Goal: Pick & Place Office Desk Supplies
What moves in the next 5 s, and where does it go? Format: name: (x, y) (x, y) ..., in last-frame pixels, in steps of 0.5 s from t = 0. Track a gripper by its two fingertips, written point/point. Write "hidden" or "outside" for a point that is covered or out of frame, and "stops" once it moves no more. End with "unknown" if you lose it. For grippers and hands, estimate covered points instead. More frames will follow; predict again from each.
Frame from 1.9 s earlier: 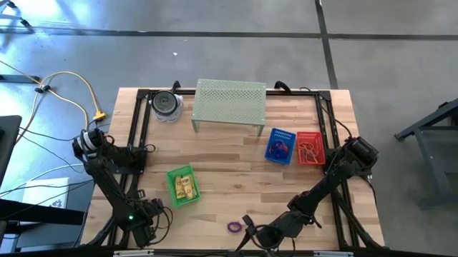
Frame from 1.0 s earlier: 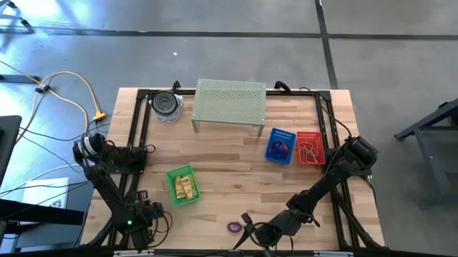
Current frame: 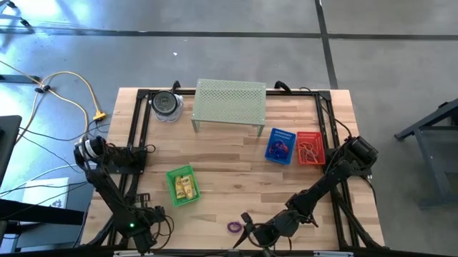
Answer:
tan rubber band: hidden hidden hidden (224, 228) (231, 227) (238, 227) (241, 227) (241, 227) (242, 227) (243, 227) hidden
robot's left gripper: (145, 217)/(145, 217) (147, 234)/(147, 234) (174, 239)/(174, 239) (222, 236)/(222, 236) (236, 233)/(236, 233) (238, 230)/(238, 230) (238, 230)/(238, 230) (237, 231)/(237, 231) (240, 223)/(238, 229) (236, 206)/(234, 215) (222, 210)/(220, 219)
robot's right gripper: outside/(234, 249) outside/(235, 251) (237, 253)/(231, 239) (245, 238)/(242, 224) (238, 229)/(236, 215) (236, 234)/(232, 220) (235, 231)/(234, 226) (236, 230)/(236, 230) (237, 231)/(237, 231) (250, 215)/(250, 215) (284, 181)/(284, 181)

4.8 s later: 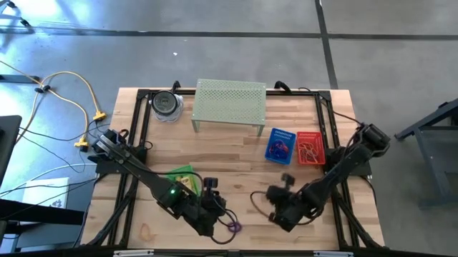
robot's left gripper: (226, 202)/(226, 210) (220, 217)/(217, 225) (215, 225)/(212, 233) (213, 227)/(211, 236) (213, 227)/(210, 236) (209, 232)/(206, 241) (212, 230)/(209, 239) (212, 237)/(210, 245) (205, 249)/outside (197, 256)/outside (193, 254)/outside
robot's right gripper: (267, 196)/(267, 196) (304, 157)/(304, 157) (316, 146)/(316, 146) (312, 147)/(312, 147) (311, 147)/(315, 146) (309, 145)/(316, 142) (291, 149)/(296, 145) (257, 209)/(255, 199) (238, 226)/(234, 212) (232, 231)/(228, 218) (236, 226)/(232, 214)

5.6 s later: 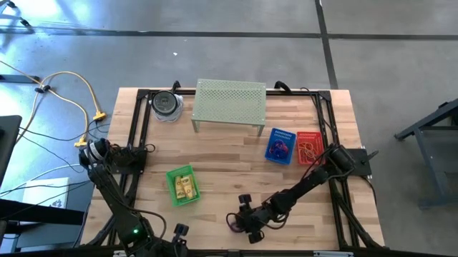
purple hair tie: (235, 227) hidden hidden hidden hidden hidden (278, 146) stops
robot's left gripper: outside outside (208, 243)/(206, 252) (215, 230)/(213, 239) (214, 232)/(212, 240) (214, 229)/(212, 237) (212, 229)/(210, 237) (213, 227)/(211, 235) (209, 224)/(207, 236) (183, 223)/(180, 237) (156, 233)/(155, 248)
robot's right gripper: (241, 223)/(239, 216) (241, 221)/(241, 221) (261, 191)/(261, 190) (287, 148)/(287, 147) (278, 148)/(279, 147) (277, 147)/(281, 141) (272, 157)/(276, 151) (268, 179)/(270, 172) (260, 187)/(262, 180) (248, 195)/(250, 187) (230, 219)/(229, 210)

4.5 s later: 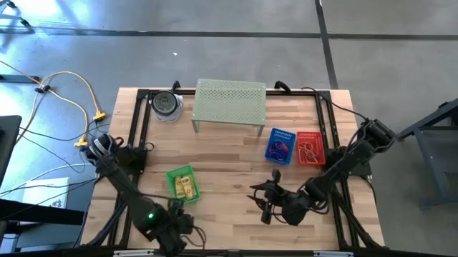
robot's left gripper: (183, 223)/(180, 237) (156, 233)/(155, 248) (142, 239)/(141, 253) (145, 240)/(143, 254) (146, 239)/(144, 253) (151, 237)/(147, 251) (151, 237)/(146, 250) (152, 231)/(147, 243) (152, 227)/(147, 238) stops
robot's right gripper: (248, 195)/(250, 187) (230, 219)/(229, 210) (231, 234)/(227, 225) (231, 234)/(227, 225) (230, 232)/(226, 223) (230, 232)/(226, 224) (230, 233)/(227, 224) (231, 234)/(227, 225) (233, 237)/(229, 229) stops

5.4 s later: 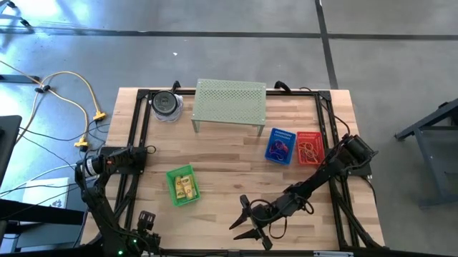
robot's left gripper: (147, 228)/(142, 240) (148, 229)/(142, 240) (149, 228)/(143, 240) (149, 229)/(143, 241) (150, 227)/(144, 238) (150, 226)/(145, 238) (150, 226)/(145, 238) (150, 225)/(145, 237) (150, 226)/(145, 237) (150, 220)/(144, 231) (147, 219)/(143, 230)

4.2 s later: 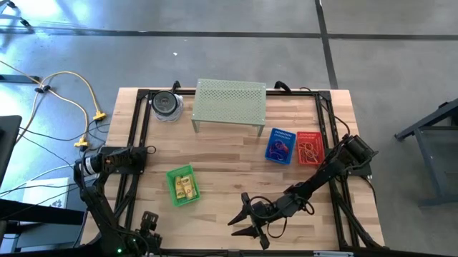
tan rubber band: hidden hidden hidden hidden hidden hidden hidden hidden hidden (243, 185) (247, 168)
robot's left gripper: (150, 224)/(145, 235) (149, 218)/(144, 229) (149, 220)/(144, 231) (148, 223)/(143, 234) (146, 226)/(143, 234) (145, 230)/(145, 231) (155, 229)/(155, 229) (196, 233)/(196, 233) (233, 195)/(233, 195) (244, 177)/(244, 177) (252, 163)/(252, 163)
robot's right gripper: (232, 234)/(228, 226) (230, 232)/(227, 224) (230, 232)/(227, 224) (230, 232)/(227, 224) (230, 233)/(227, 224) (230, 233)/(227, 224) (232, 235)/(228, 227) (241, 245)/(237, 236) (257, 196)/(262, 189) (260, 205)/(262, 198) (256, 187)/(260, 181)

